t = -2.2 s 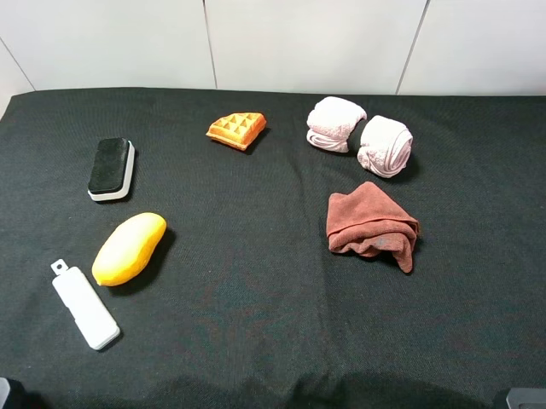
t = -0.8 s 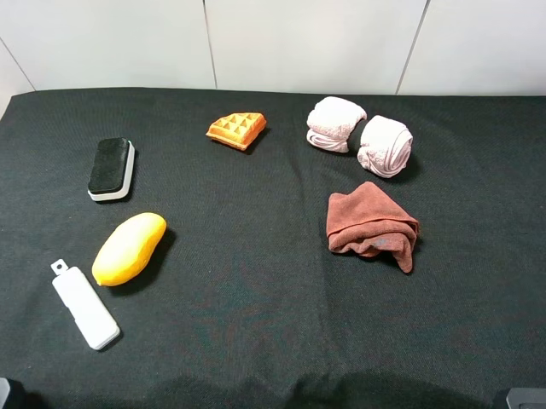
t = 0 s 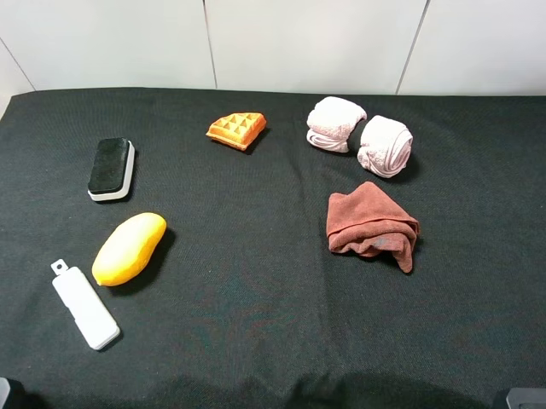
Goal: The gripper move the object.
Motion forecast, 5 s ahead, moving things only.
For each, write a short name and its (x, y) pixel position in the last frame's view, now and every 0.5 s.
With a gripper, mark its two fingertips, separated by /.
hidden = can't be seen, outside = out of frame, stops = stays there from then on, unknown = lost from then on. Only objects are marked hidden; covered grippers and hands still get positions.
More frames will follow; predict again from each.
black robot gripper: outside outside outside outside outside (491, 69)/(487, 59) (442, 68)/(438, 59) (404, 74)/(400, 66) (383, 95)/(381, 86) (365, 113)/(370, 98) (347, 130)/(360, 110)

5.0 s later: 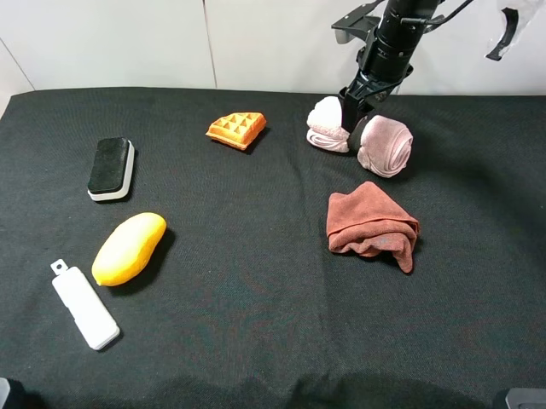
rolled pink towel with black band: (360, 136) (360, 136) (360, 136) (360, 136) (360, 137) (358, 138) (359, 135) (372, 92) (410, 65) (462, 47) (510, 38)
black robot gripper: (347, 130)/(360, 110) (345, 139)/(361, 114) (343, 152)/(362, 123) (343, 160)/(363, 130) (344, 163)/(362, 135) (348, 161)/(361, 139) (353, 156)/(361, 140) (362, 115)/(373, 98) (396, 88)/(409, 71) (444, 70)/(458, 51) (489, 61)/(504, 39)

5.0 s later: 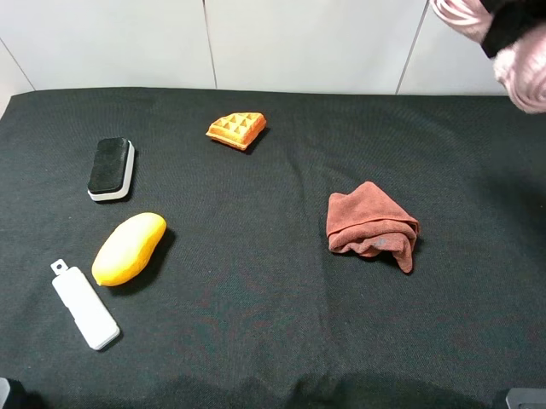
rolled pink towel with black band: (510, 31) (508, 119) (451, 157) (388, 183) (352, 213) (323, 245) (318, 251) (316, 266) (314, 274) (312, 279) (310, 279)
black robot gripper: (489, 54)/(504, 32) (484, 143)/(500, 119) (430, 182)/(444, 158) (368, 206)/(382, 185) (335, 236)/(348, 215) (310, 267)/(323, 246) (307, 271)/(319, 251) (305, 284)/(318, 265) (303, 291)/(316, 272) (302, 295)/(314, 276) (300, 295)/(313, 276)

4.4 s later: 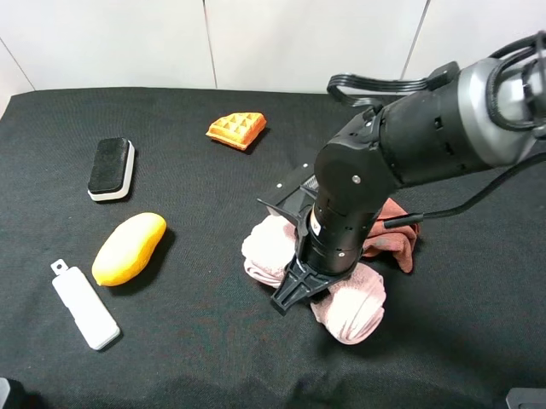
black robot gripper: (302, 295)/(315, 276) (300, 295)/(313, 276) (299, 295)/(311, 276) (297, 299)/(314, 273) (294, 306)/(318, 267) (290, 308)/(322, 255) (305, 274)/(336, 224) (361, 205)/(386, 161) (450, 164)/(469, 116) outside outside

